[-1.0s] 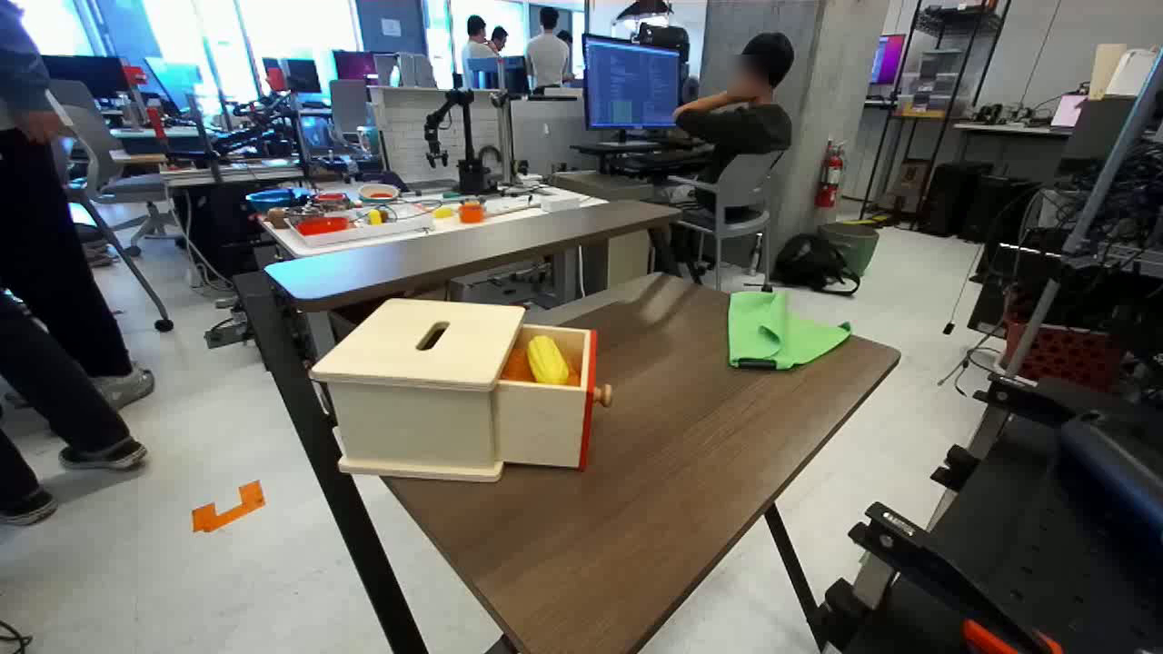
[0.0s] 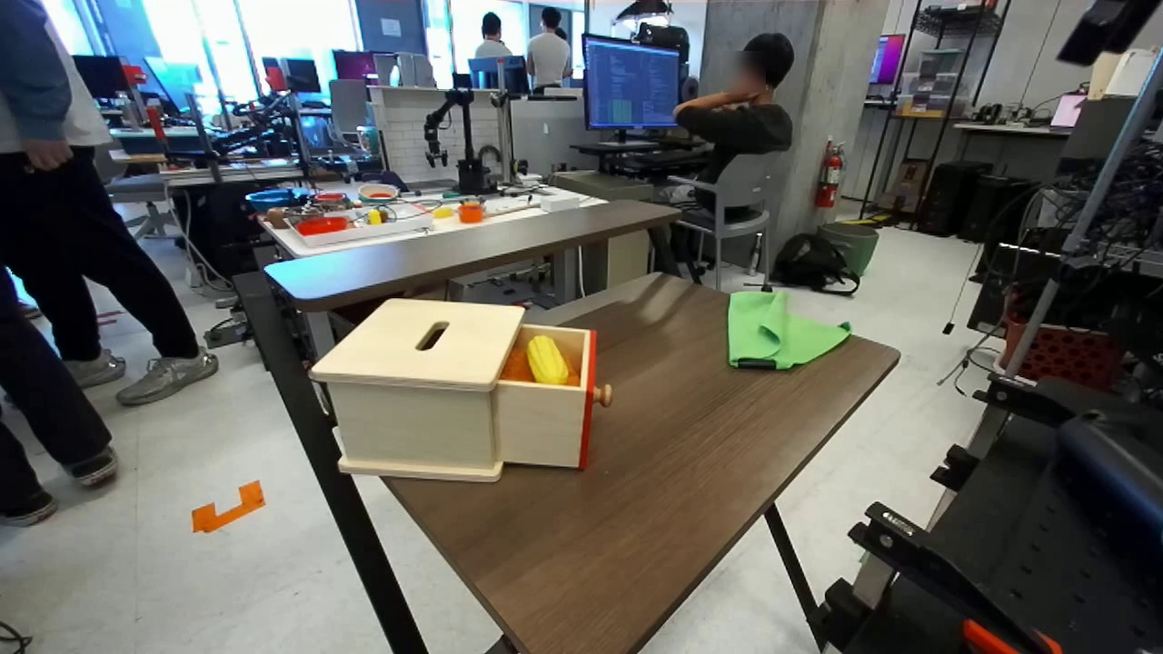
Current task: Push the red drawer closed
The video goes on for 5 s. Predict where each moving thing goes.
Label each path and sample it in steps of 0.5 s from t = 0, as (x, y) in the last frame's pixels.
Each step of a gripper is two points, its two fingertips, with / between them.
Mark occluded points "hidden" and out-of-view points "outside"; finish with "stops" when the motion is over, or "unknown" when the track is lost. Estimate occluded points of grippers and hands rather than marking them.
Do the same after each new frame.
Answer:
wooden drawer with red front: (529, 396) (529, 396) (529, 396) (529, 396) (529, 396) (529, 396) (529, 396) (529, 396) (518, 395) (505, 393) (494, 392)
gripper: (1107, 50)/(1076, 63) (881, 198)/(876, 215) (826, 239)/(825, 266) (795, 256)/(804, 288) (709, 322)/(721, 361) (660, 353)/(670, 393) (628, 350)/(636, 392) (623, 361)/(630, 403) (607, 351)/(606, 395) (593, 352)/(590, 396) (569, 339)/(562, 382)

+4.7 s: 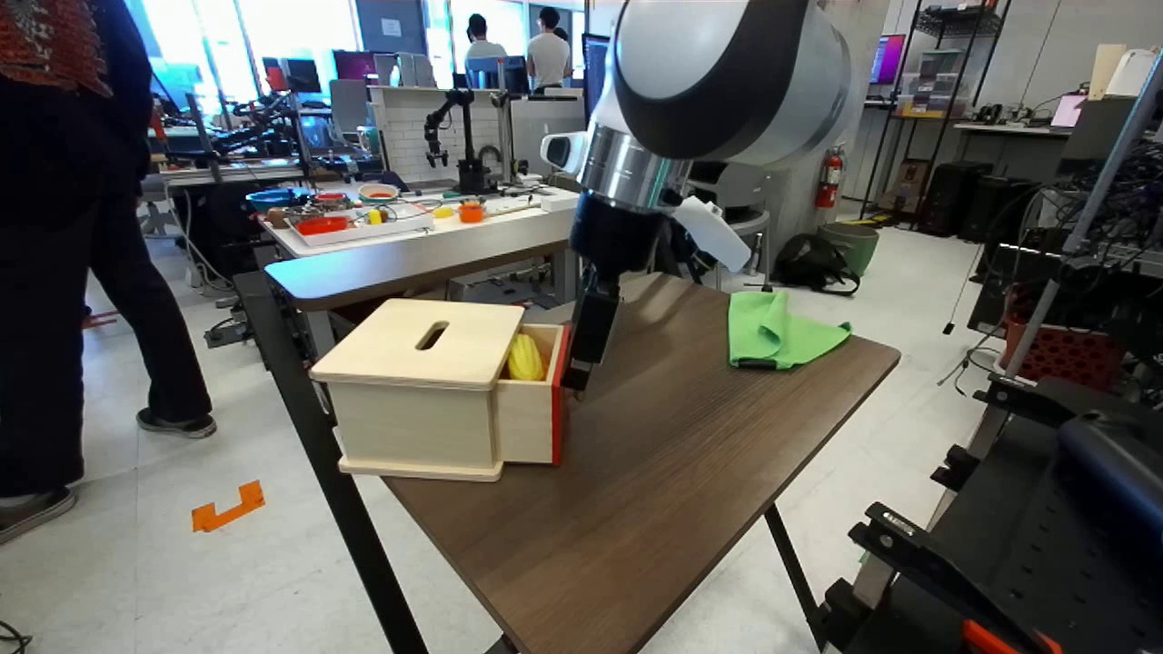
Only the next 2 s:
wooden drawer with red front: (500, 392) (489, 392) (473, 392) (451, 391) (440, 391)
gripper: (580, 343)/(574, 387) (566, 344)/(558, 386) (561, 354)/(552, 396) (534, 340)/(518, 382) (527, 340)/(508, 382)

